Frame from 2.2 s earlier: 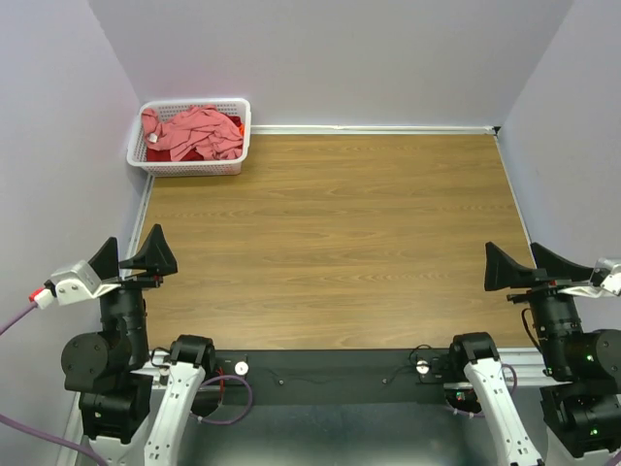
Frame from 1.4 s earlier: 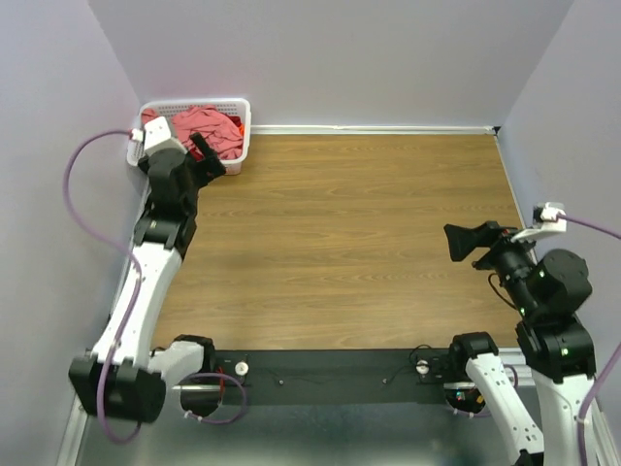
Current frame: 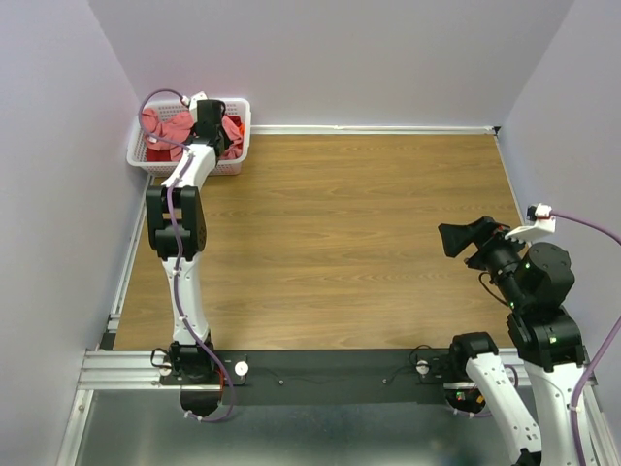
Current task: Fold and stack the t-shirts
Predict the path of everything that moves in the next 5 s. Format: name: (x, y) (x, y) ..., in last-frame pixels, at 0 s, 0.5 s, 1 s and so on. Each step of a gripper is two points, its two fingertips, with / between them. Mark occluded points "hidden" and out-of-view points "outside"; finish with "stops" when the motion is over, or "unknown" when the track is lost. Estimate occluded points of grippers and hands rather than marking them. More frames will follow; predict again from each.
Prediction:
pink t-shirt: (193, 134) (222, 116) (306, 163) (378, 239) (357, 272) (357, 272) (357, 272) (357, 271) (365, 263) (372, 257) (372, 257)
robot's left gripper: (218, 143)/(218, 143) (221, 94)/(221, 94) (337, 55)/(337, 55) (310, 193)/(310, 193) (257, 197)/(258, 196) (270, 184)/(291, 179) (243, 229)/(267, 222) (238, 243)/(262, 235) (260, 249)/(282, 245) (285, 267)/(307, 267) (309, 266)/(330, 272)
robot's right gripper: (442, 223)/(471, 232) (443, 221)/(473, 229) (455, 218)/(488, 222) (450, 234)/(481, 232) (403, 236)/(429, 241) (355, 274)/(381, 271) (315, 269)/(334, 255) (321, 263)/(321, 263) (370, 210)/(370, 210) (368, 223)/(368, 223) (368, 223)/(368, 223)

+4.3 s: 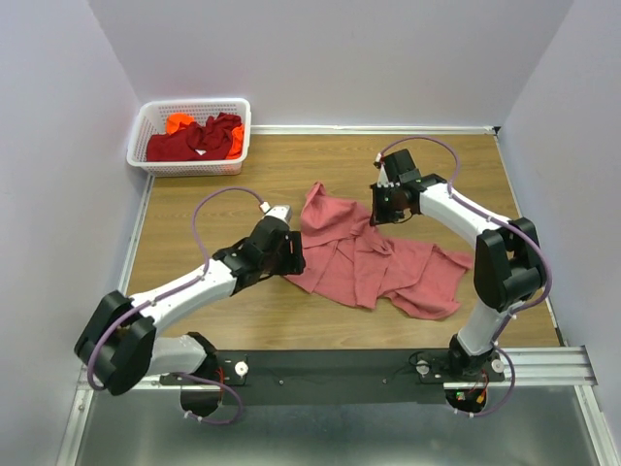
robot's left gripper: (284, 263)/(305, 263) (298, 266)/(320, 270) (306, 278)/(325, 285) (301, 278)/(313, 283) (296, 276)/(299, 277) (291, 267)/(291, 267) (282, 258)/(282, 258) (279, 257)/(288, 259) (275, 252)/(280, 253) (275, 248)/(275, 248) (267, 233)/(267, 233)
robot's right gripper: (371, 223)/(371, 223) (368, 223)/(368, 223) (368, 223)/(368, 223) (371, 222)/(371, 222) (380, 223)/(380, 223) (382, 222)/(382, 222) (391, 218)/(391, 218) (390, 221)/(390, 221) (390, 221)/(390, 221) (399, 218)/(399, 218) (437, 202)/(451, 208)

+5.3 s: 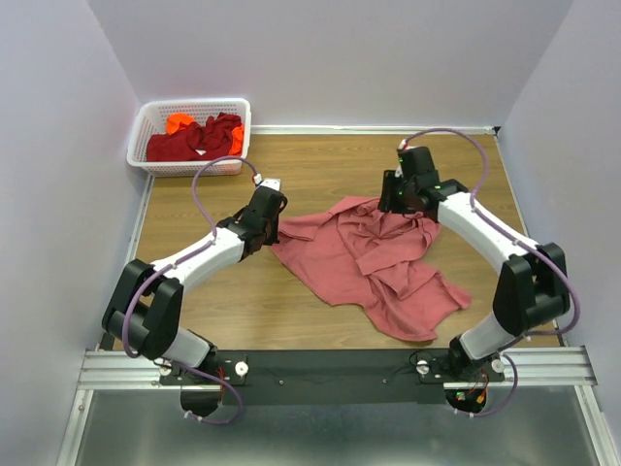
pink t-shirt: (371, 262) (371, 262) (370, 251) (366, 253) (365, 254) (365, 254) (364, 254) (353, 232) (345, 137) (324, 111) (324, 174)
robot's left gripper: (269, 233)/(269, 233) (269, 233)/(269, 233) (248, 212)/(248, 212) (250, 218)/(250, 218) (248, 218)/(248, 218) (250, 221)/(250, 221) (250, 222)/(250, 222) (239, 204)/(239, 204) (195, 57)/(195, 57) (114, 40)/(114, 40) (94, 38)/(94, 38)
robot's right gripper: (378, 206)/(393, 207) (367, 220)/(377, 222) (448, 163)/(454, 164) (424, 160)/(448, 163) (407, 174)/(427, 171) (402, 172)/(421, 168) (404, 171)/(411, 170) (410, 166)/(410, 166) (480, 42)/(480, 42) (520, 56)/(520, 56) (548, 69)/(548, 69)

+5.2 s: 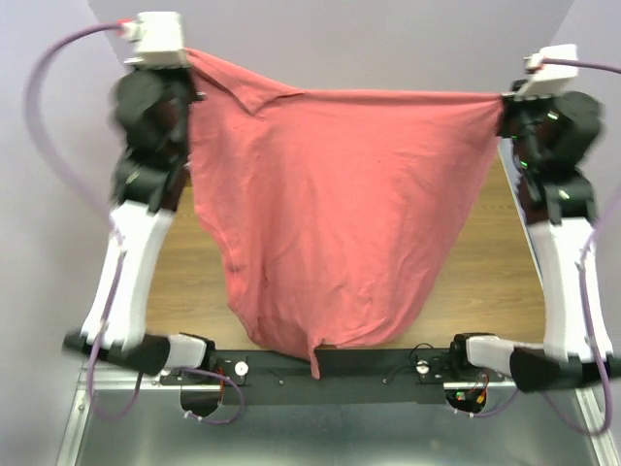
pink t-shirt: (335, 209) (351, 228) (350, 212) (349, 210) (349, 211) (349, 214) (349, 219) (349, 221) (349, 221) (353, 230) (362, 250)
robot's left gripper: (176, 54)/(176, 54) (259, 113)/(259, 113) (266, 117)/(266, 117) (261, 120)/(261, 120) (257, 132)/(257, 132) (254, 137)/(254, 137) (257, 156)/(257, 156) (254, 183)/(276, 184) (251, 214)/(272, 212) (264, 254)/(273, 252) (273, 297)/(285, 293)
robot's right gripper: (506, 95)/(506, 95) (455, 151)/(455, 151) (454, 151)/(454, 151) (461, 152)/(461, 152) (459, 166)/(459, 166) (459, 170)/(459, 170) (459, 181)/(459, 181) (447, 189)/(463, 190) (428, 212)/(446, 221) (440, 244)/(456, 256) (463, 255)/(477, 272)

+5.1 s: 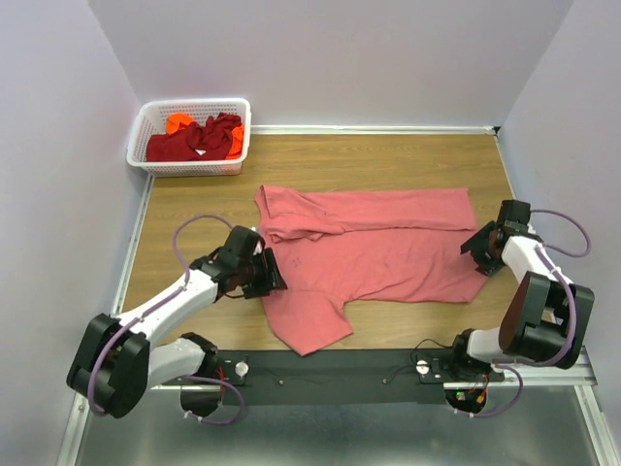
pink t-shirt: (364, 254) (364, 254) (364, 254) (364, 254) (364, 254) (364, 254) (364, 254) (364, 254) (366, 251) (369, 235) (369, 232)
robot's left gripper: (269, 292)/(287, 286) (254, 223)/(271, 215) (255, 225)/(277, 216) (257, 228)/(280, 219) (262, 226)/(281, 219) (262, 231)/(281, 223) (271, 232)/(285, 227) (278, 229)/(278, 229) (278, 173)/(278, 173) (275, 129)/(275, 129) (280, 115)/(280, 115)
robot's right gripper: (463, 252)/(477, 268) (462, 223)/(475, 237) (462, 222)/(474, 236) (463, 216)/(473, 229) (467, 222)/(467, 223) (467, 222)/(467, 222) (467, 222)/(467, 222) (467, 222)/(467, 222) (479, 183)/(479, 183) (479, 164)/(479, 164) (477, 166)/(477, 166)

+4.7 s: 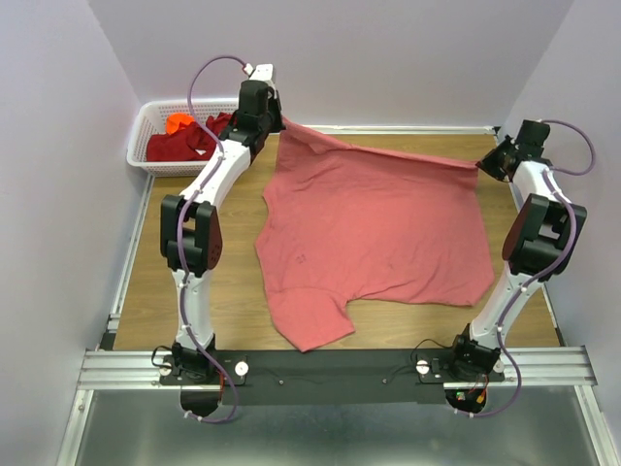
pink t-shirt: (369, 231) (369, 232) (369, 237) (369, 246) (369, 251) stops
robot's left gripper: (278, 115)/(278, 115) (280, 120)/(280, 120) (276, 132)/(276, 132) (272, 152)/(272, 152) (272, 179)/(272, 179) (274, 207)/(274, 207) (279, 220)/(279, 220) (283, 201)/(283, 201) (290, 213)/(290, 213) (293, 218)/(293, 218) (293, 232)/(293, 232)
robot's right gripper: (479, 163)/(479, 163) (477, 166)/(477, 166) (482, 171)/(482, 171) (481, 184)/(481, 184) (479, 195)/(479, 195) (476, 210)/(476, 210) (476, 218)/(476, 218) stops

